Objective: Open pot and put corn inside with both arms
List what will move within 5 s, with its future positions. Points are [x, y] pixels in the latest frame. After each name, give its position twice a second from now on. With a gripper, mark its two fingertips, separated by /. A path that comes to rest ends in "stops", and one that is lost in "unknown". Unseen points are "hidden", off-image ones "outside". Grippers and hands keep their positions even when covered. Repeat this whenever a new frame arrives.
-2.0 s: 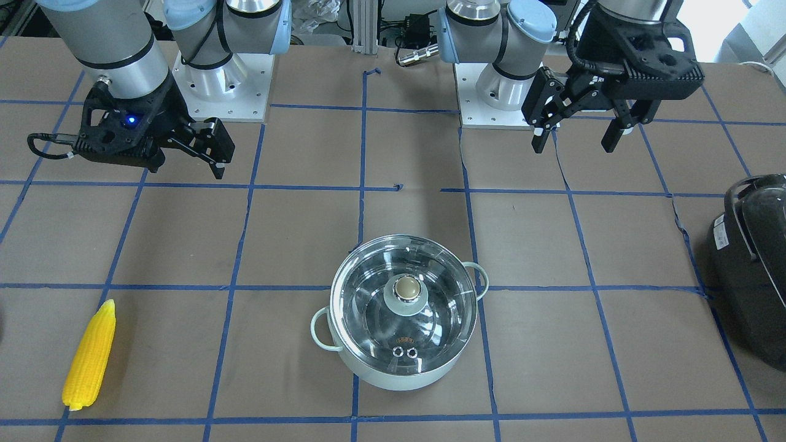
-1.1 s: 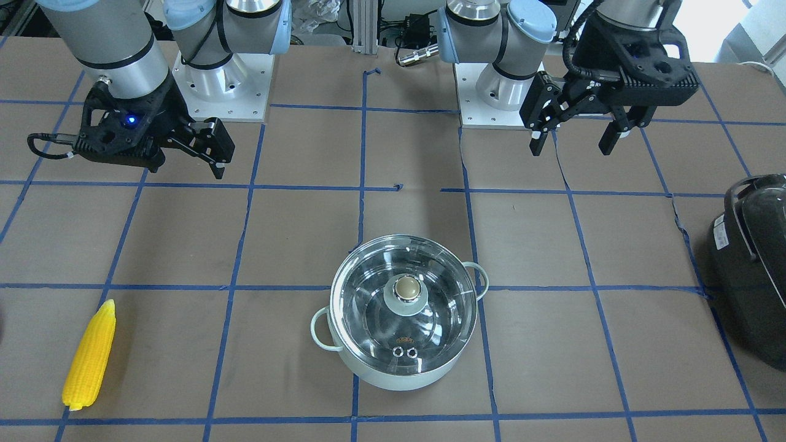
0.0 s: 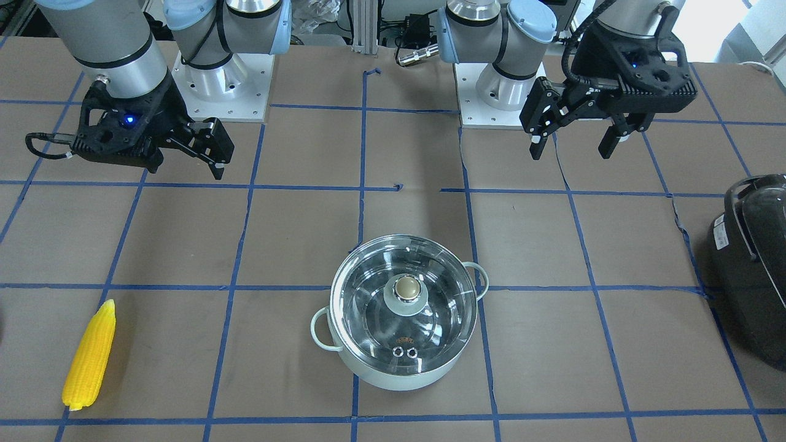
robot's left gripper: [597, 157]/[535, 157] [597, 156]/[535, 157] [597, 155]/[534, 156] [594, 156]/[532, 157] [591, 157]/[530, 158] [591, 159]/[529, 159] [574, 190]/[510, 189] [501, 278]/[437, 283] [450, 314]/[392, 319] [440, 302]/[385, 304] [436, 299]/[383, 300]
robot's right gripper: [219, 175]/[159, 169] [212, 181]/[152, 174] [203, 190]/[142, 183] [196, 191]/[135, 183] [195, 189]/[134, 182] [198, 185]/[138, 177] [195, 186]/[135, 177] [180, 200]/[120, 189] [139, 265]/[83, 253] [118, 314]/[66, 301] [116, 342]/[68, 329]

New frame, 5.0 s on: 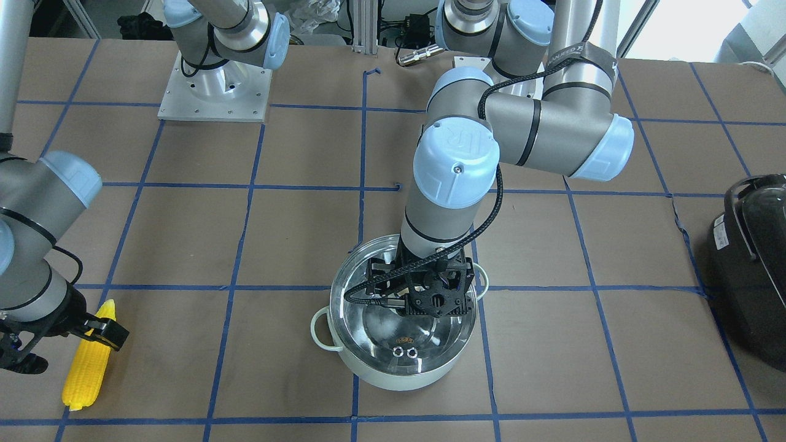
yellow corn cob: [90, 355] [90, 355] [88, 357] [78, 365] [133, 358] [223, 342] [307, 326] [346, 313] [384, 300] [398, 302] [397, 315]
glass pot lid: [404, 301] [404, 301] [404, 301] [404, 300] [458, 297] [543, 294] [616, 292] [614, 298] [612, 304] [609, 307] [606, 307]
robot's left gripper: [436, 299]/[383, 299] [425, 293]/[382, 293] [421, 287]/[387, 287] [419, 287]/[391, 287] [429, 269]/[398, 269] [547, 268]/[517, 270] [659, 272]/[633, 274] [658, 282]/[635, 282] [635, 293]/[613, 292] [625, 296]/[603, 295] [622, 296]/[601, 295]
robot's right gripper: [117, 343]/[69, 330] [120, 350]/[76, 337] [113, 351]/[86, 344] [93, 358]/[71, 353] [146, 363]/[124, 358] [237, 339]/[218, 335] [348, 293]/[329, 289] [399, 269]/[382, 265] [408, 276]/[391, 273] [423, 274]/[375, 266] [372, 278]/[315, 270]

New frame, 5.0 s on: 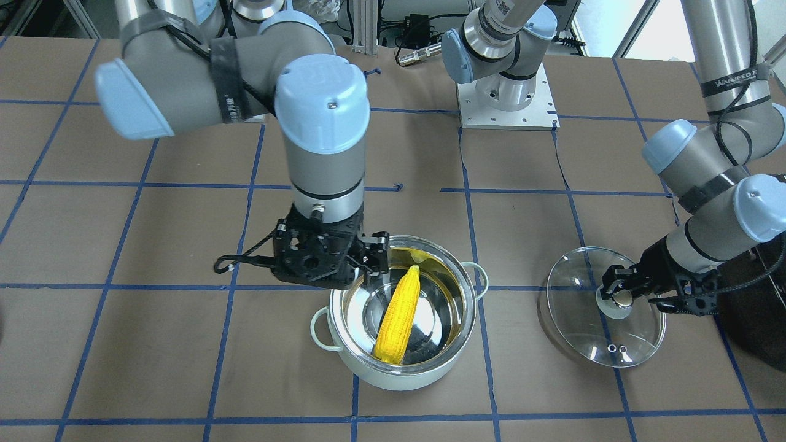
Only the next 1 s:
robot's left gripper: [622, 297]/[601, 295] [640, 294]/[600, 293] [644, 261]/[589, 261]
robot's right gripper: [365, 278]/[307, 269] [238, 260]/[175, 250] [199, 197]/[137, 189]

